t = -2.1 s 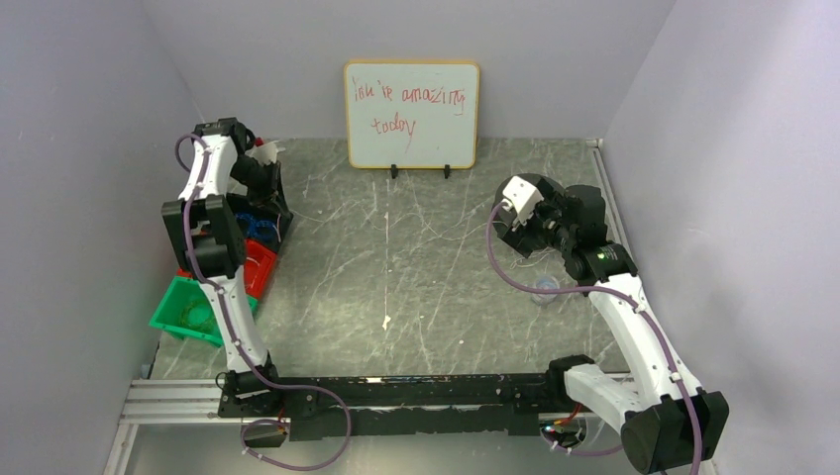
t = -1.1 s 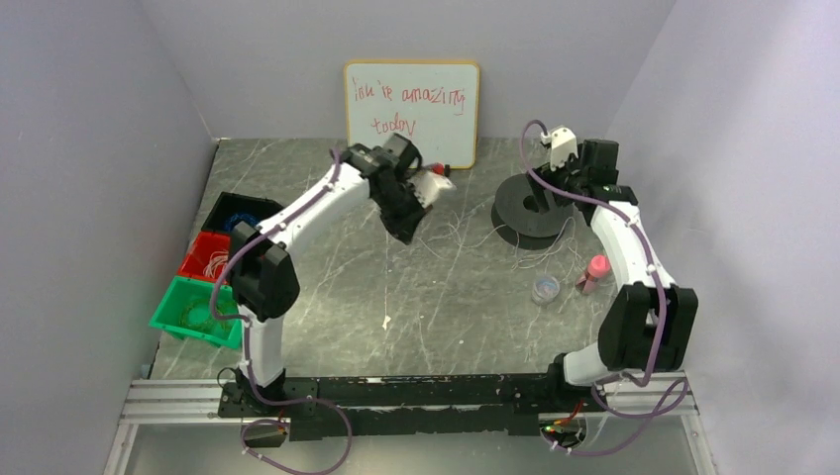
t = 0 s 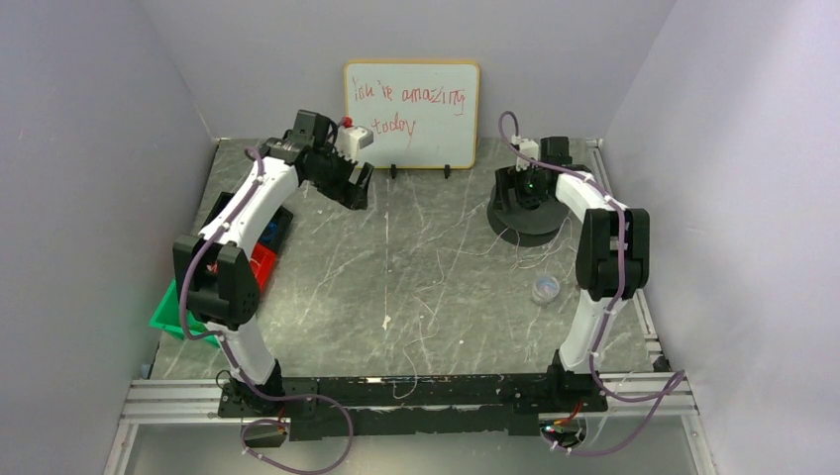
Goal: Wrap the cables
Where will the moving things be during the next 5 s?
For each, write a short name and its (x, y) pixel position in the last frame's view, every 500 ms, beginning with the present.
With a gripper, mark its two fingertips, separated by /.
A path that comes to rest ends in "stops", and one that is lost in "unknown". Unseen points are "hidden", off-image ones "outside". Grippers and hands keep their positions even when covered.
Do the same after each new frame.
black cable spool: (526, 209) (480, 211) (421, 231) (381, 243) stops
thin white cable: (448, 286) (446, 296) (431, 310) (420, 319) (420, 319) (420, 318) (421, 315) (421, 311) (427, 302) (439, 286) (440, 280)
robot's left gripper: (343, 193)/(368, 207) (318, 194)/(346, 205) (289, 210)/(320, 217) (276, 211)/(307, 217) (284, 228)/(313, 238) (288, 234)/(316, 244) (290, 236)/(317, 245) (294, 230)/(319, 241) (362, 184)/(375, 221) (390, 220)/(394, 253) (408, 223)/(405, 262)
robot's right gripper: (492, 207)/(516, 201) (450, 219)/(469, 210) (380, 250)/(392, 234) (389, 245)/(394, 211) (453, 360)/(422, 330) (434, 378)/(406, 362) (424, 381)/(411, 374) (415, 368)/(415, 368) (422, 287)/(422, 287) (433, 275)/(433, 275) (433, 268)/(433, 268)

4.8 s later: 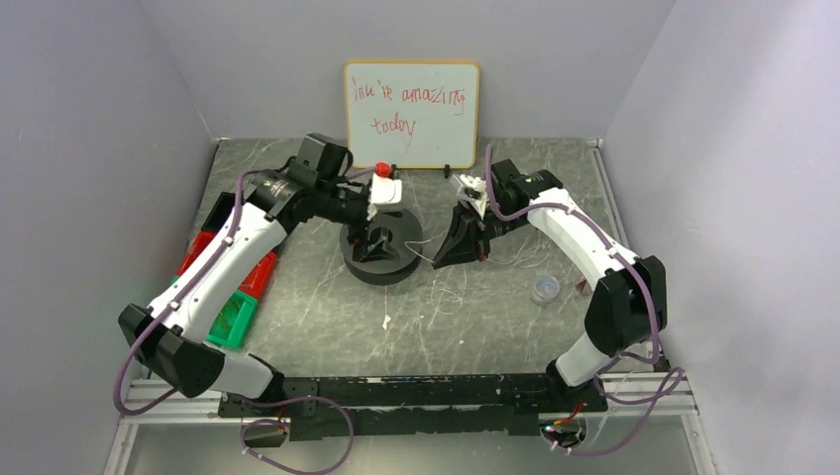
robot's left gripper: (401, 217)/(399, 257) (414, 231)/(411, 265) (416, 249)/(415, 258) (412, 268)/(412, 268) (405, 248)/(401, 274) (396, 209)/(398, 238) (426, 228)/(423, 252) (423, 244)/(423, 244) (413, 254)/(413, 254) (410, 260)/(410, 260) (413, 264)/(413, 264)
robot's right gripper: (433, 265)/(433, 265) (433, 265)/(433, 265) (433, 263)/(433, 263) (439, 259)/(439, 259) (438, 268)/(438, 268) (443, 242)/(443, 242) (443, 247)/(443, 247) (444, 250)/(441, 244) (445, 281)/(443, 252) (424, 261)/(427, 238) (421, 262)/(422, 252)

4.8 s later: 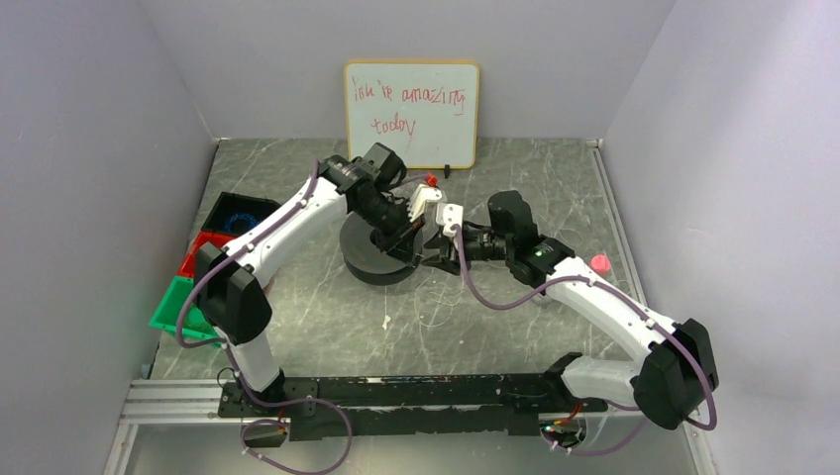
thin white cable: (436, 293) (439, 286) (441, 272) (442, 260) (444, 249) (444, 250) (444, 251) (446, 255) (448, 260) (460, 249) (476, 238)
robot's left gripper: (413, 264)/(413, 264) (415, 265)/(415, 265) (391, 211)/(400, 237) (414, 203)/(419, 226) (435, 204)/(437, 221) (439, 211)/(439, 219) (441, 212)/(441, 212) (441, 216)/(441, 216) (441, 211)/(441, 211) (408, 195)/(417, 209) (369, 246)/(379, 281)
robot's right gripper: (421, 262)/(423, 248) (420, 258)/(420, 258) (432, 240)/(432, 240) (450, 203)/(450, 203) (450, 210)/(450, 210) (450, 211)/(450, 211) (450, 211)/(450, 211) (451, 223)/(451, 223) (449, 229)/(449, 229) (460, 217)/(460, 217) (501, 190)/(501, 190)

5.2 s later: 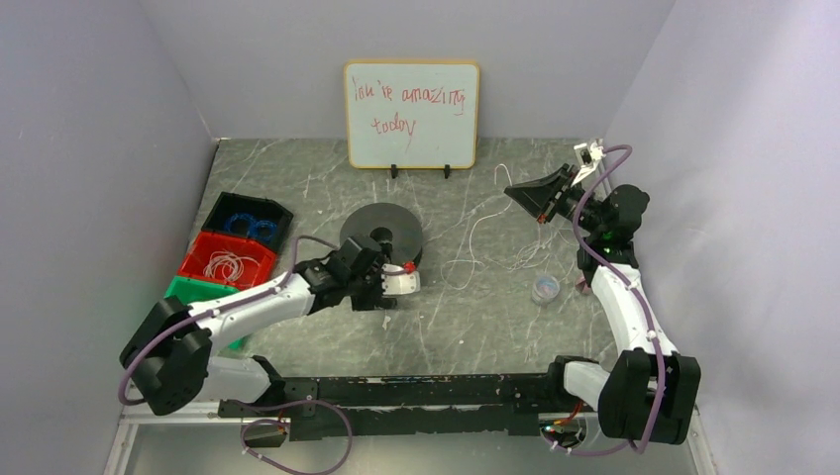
black cable spool: (381, 243) (381, 237) (381, 230) (383, 226) stops
thin white cable: (478, 237) (478, 237) (474, 240) (457, 252) (448, 258) (445, 258) (443, 259) (441, 260) (439, 261) stops
robot's left gripper: (371, 257)/(374, 293) (374, 245)/(378, 273) (380, 226)/(381, 226) (375, 218)/(375, 218) (379, 216)/(379, 216) (380, 219)/(380, 219) (384, 221)/(384, 221) (383, 219)/(383, 219) (381, 212)/(381, 212) (380, 215)/(380, 215) (382, 228)/(382, 228)
robot's right gripper: (506, 188)/(506, 188) (506, 189)/(506, 189) (506, 190)/(506, 190) (471, 210)/(471, 210) (446, 229)/(446, 229) (440, 230)/(440, 230) (435, 228)/(435, 228) (428, 235)/(428, 235) (430, 238)/(430, 238) (431, 239)/(433, 236) (435, 234)/(444, 220)

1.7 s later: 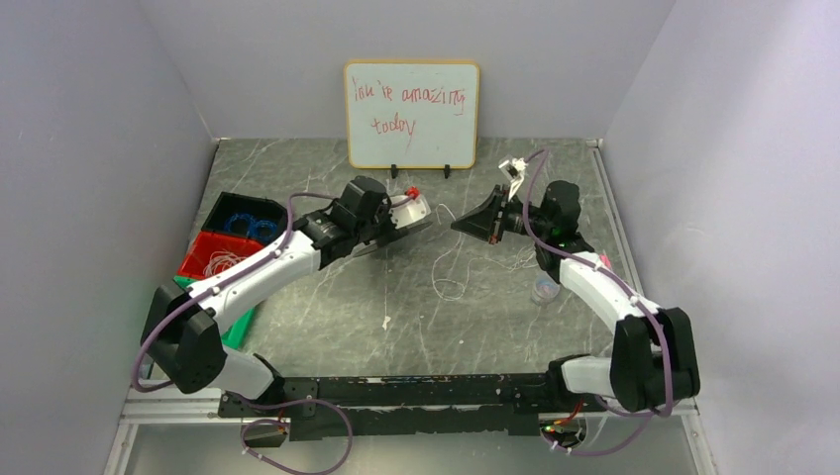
thin white cable: (449, 257) (447, 258) (444, 259) (442, 259) (440, 260) (438, 261) (435, 262) (433, 262) (431, 263) stops
robot's left gripper: (377, 216)/(377, 216) (378, 220)/(378, 220) (381, 219)/(381, 219) (384, 221)/(384, 221) (382, 214)/(382, 214) (380, 214)/(380, 214) (381, 216)/(381, 216) (385, 237)/(385, 238) (389, 244)/(389, 244) (389, 248)/(389, 248) (386, 220)/(392, 253)
robot's right gripper: (452, 224)/(452, 224) (443, 229)/(443, 229) (436, 229)/(436, 229) (431, 230)/(431, 230) (429, 236)/(429, 236) (431, 239)/(431, 239) (431, 243)/(437, 234) (436, 226)/(445, 210) (428, 244)/(432, 226) (424, 246)/(424, 245) (428, 248)/(428, 248)

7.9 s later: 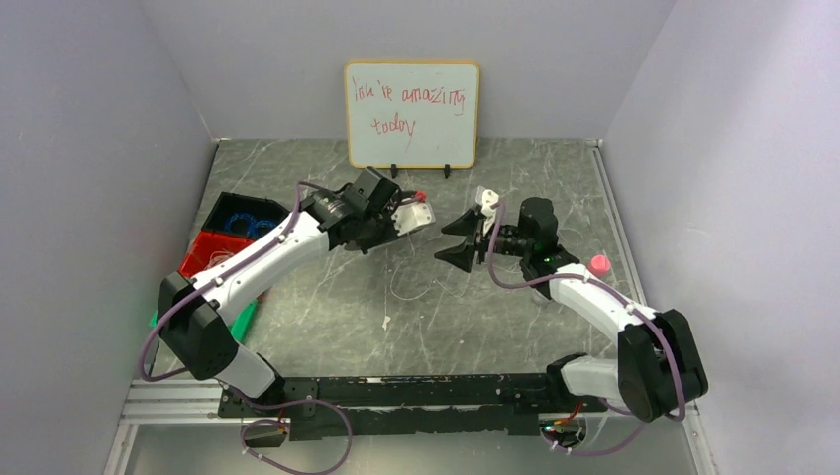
thin white cable: (413, 269) (415, 269) (417, 270) (419, 270) (420, 271) (422, 271) (424, 272) (425, 272) stops
robot's right gripper: (435, 254)/(441, 231) (415, 262)/(420, 241) (413, 254)/(415, 249) (413, 251)/(413, 251) (414, 264)/(414, 264) (419, 261)/(419, 261) (422, 249)/(422, 249) (428, 254)/(428, 254) (435, 258)/(435, 258) (426, 249)/(426, 249) (418, 248)/(418, 248)

